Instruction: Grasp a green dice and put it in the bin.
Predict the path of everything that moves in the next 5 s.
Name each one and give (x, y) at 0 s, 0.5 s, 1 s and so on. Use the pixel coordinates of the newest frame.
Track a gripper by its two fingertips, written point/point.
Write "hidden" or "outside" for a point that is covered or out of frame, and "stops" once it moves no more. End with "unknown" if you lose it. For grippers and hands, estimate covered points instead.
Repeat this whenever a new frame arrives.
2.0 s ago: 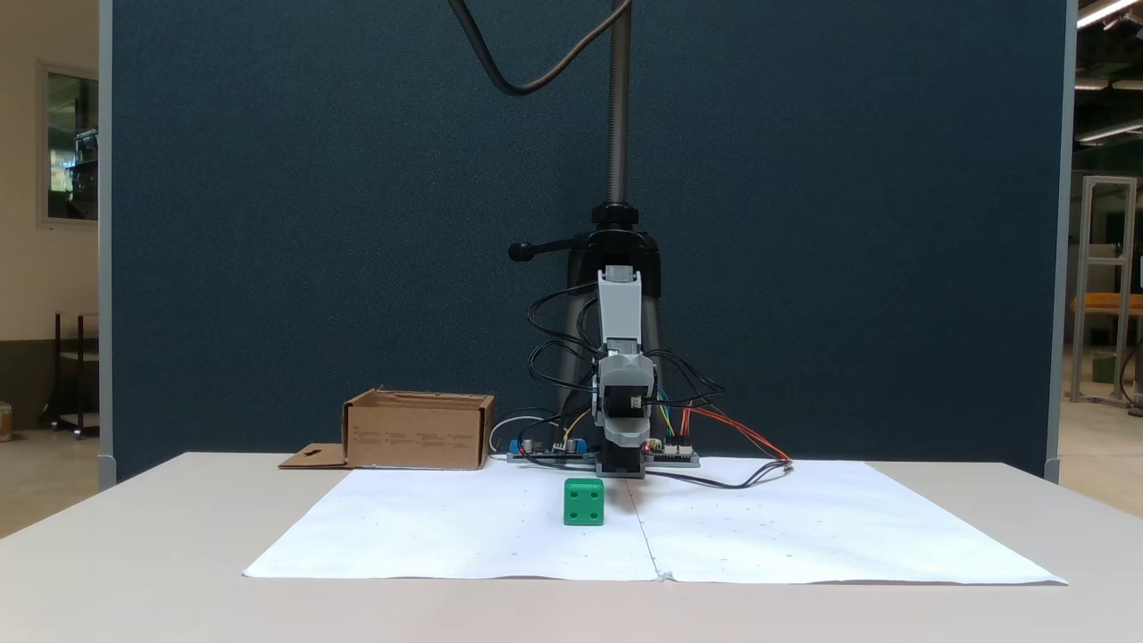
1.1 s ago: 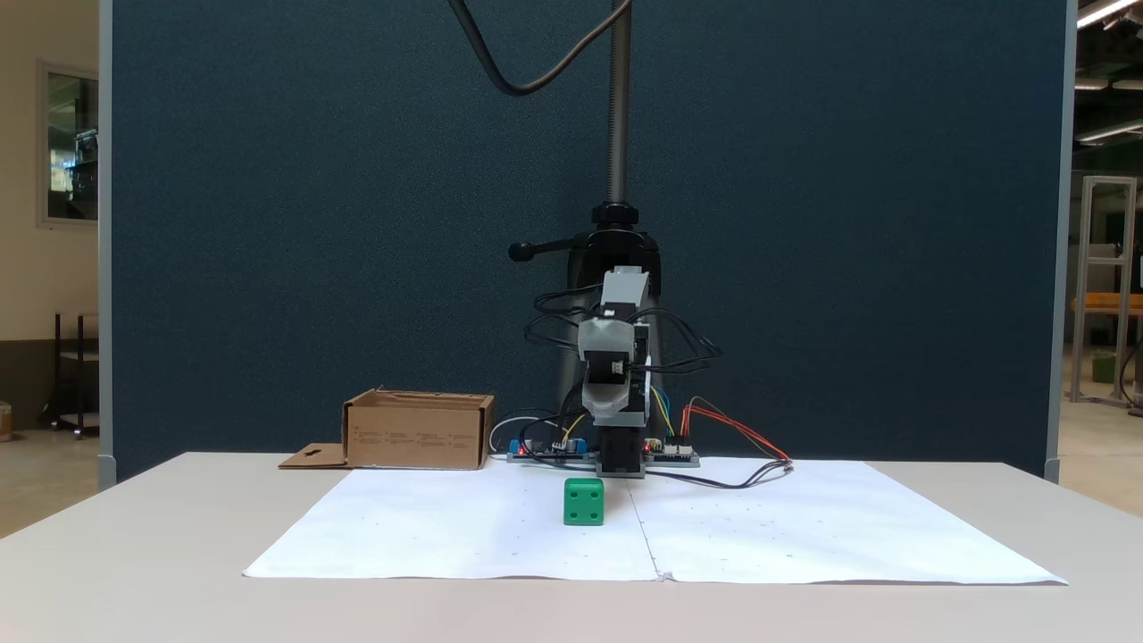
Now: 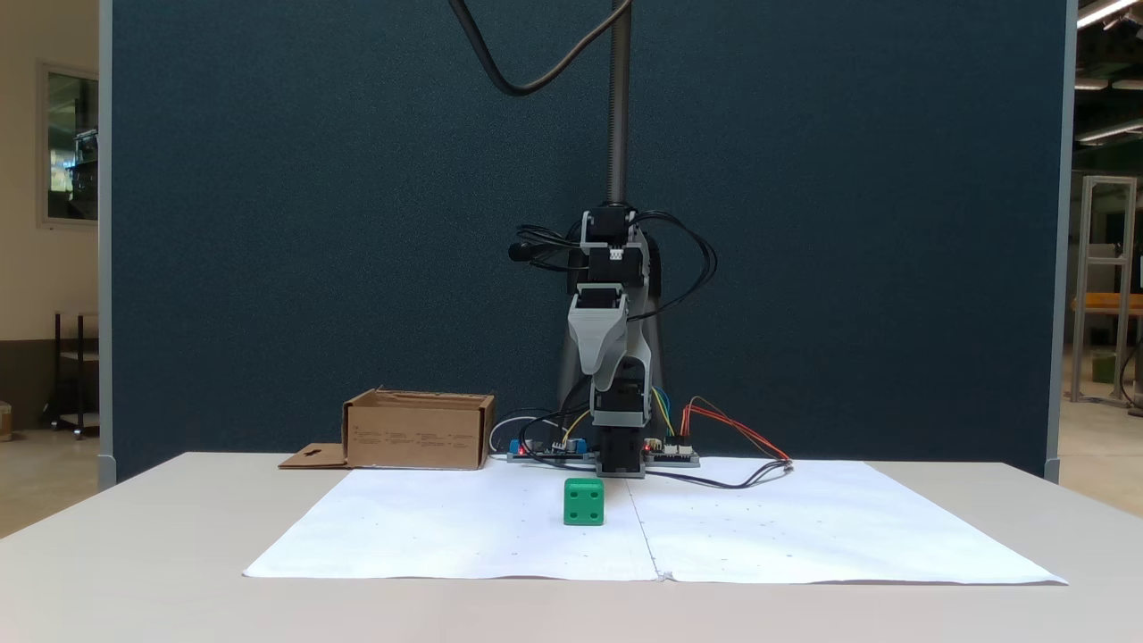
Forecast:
green dice: (584, 502) (584, 502) (584, 502) (584, 502) (584, 502) (584, 502) (584, 502) (584, 502) (584, 500) (579, 427) (523, 390)
robot gripper: (589, 370)/(604, 388) (582, 397)/(593, 404) (571, 420)/(580, 420) (570, 440)/(580, 439) (570, 454)/(580, 450) (579, 473)/(588, 468) (573, 493)/(586, 486) (571, 516)/(584, 507) (573, 523)/(582, 511) (561, 448)/(577, 439) (502, 406)/(527, 405)

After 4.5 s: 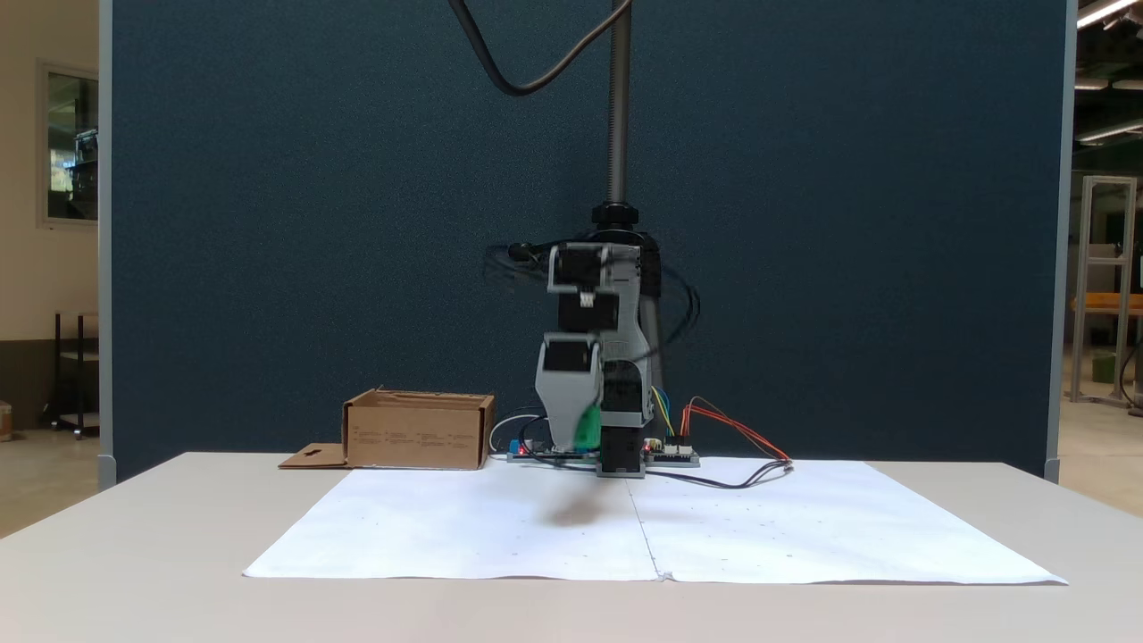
green dice: (579, 427) (523, 390) (467, 353) (434, 330) hidden hidden hidden hidden hidden hidden hidden
robot gripper: (561, 448)/(577, 439) (502, 406)/(527, 405) (443, 363)/(478, 371) (404, 347)/(447, 358) (396, 370)/(445, 378) (390, 375)/(443, 383) (384, 309)/(441, 345) (541, 304)/(568, 348) (639, 239)/(636, 318) (638, 389)/(636, 446) (631, 350)/(631, 421)

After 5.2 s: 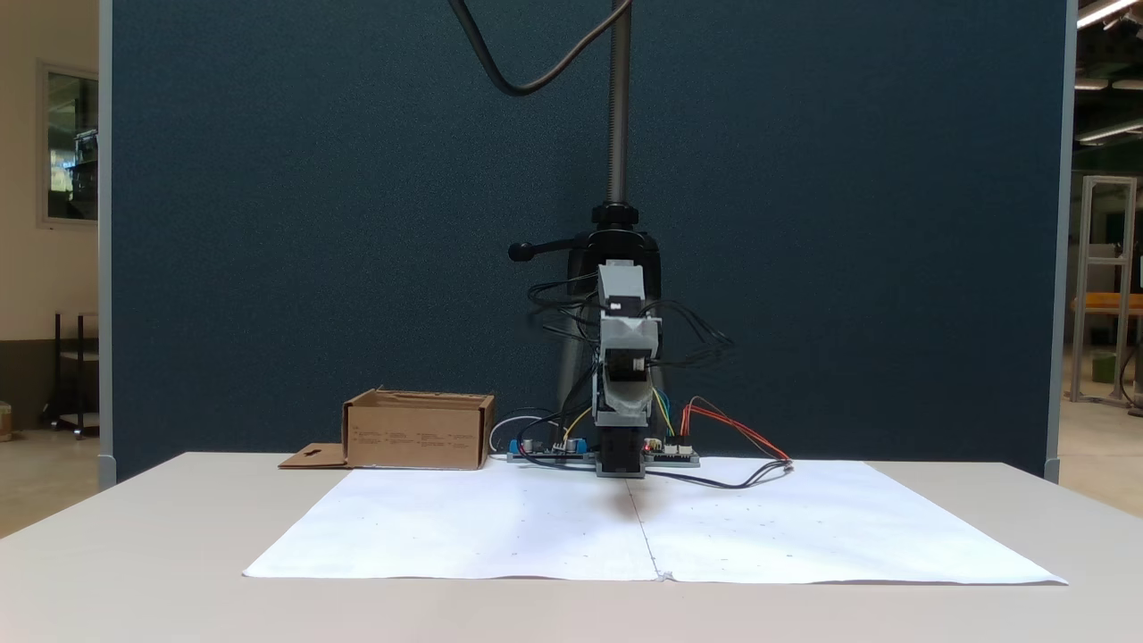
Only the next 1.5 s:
robot gripper: (629, 334)/(629, 411) (626, 312)/(627, 386) (623, 290)/(625, 361) (621, 277)/(623, 347)

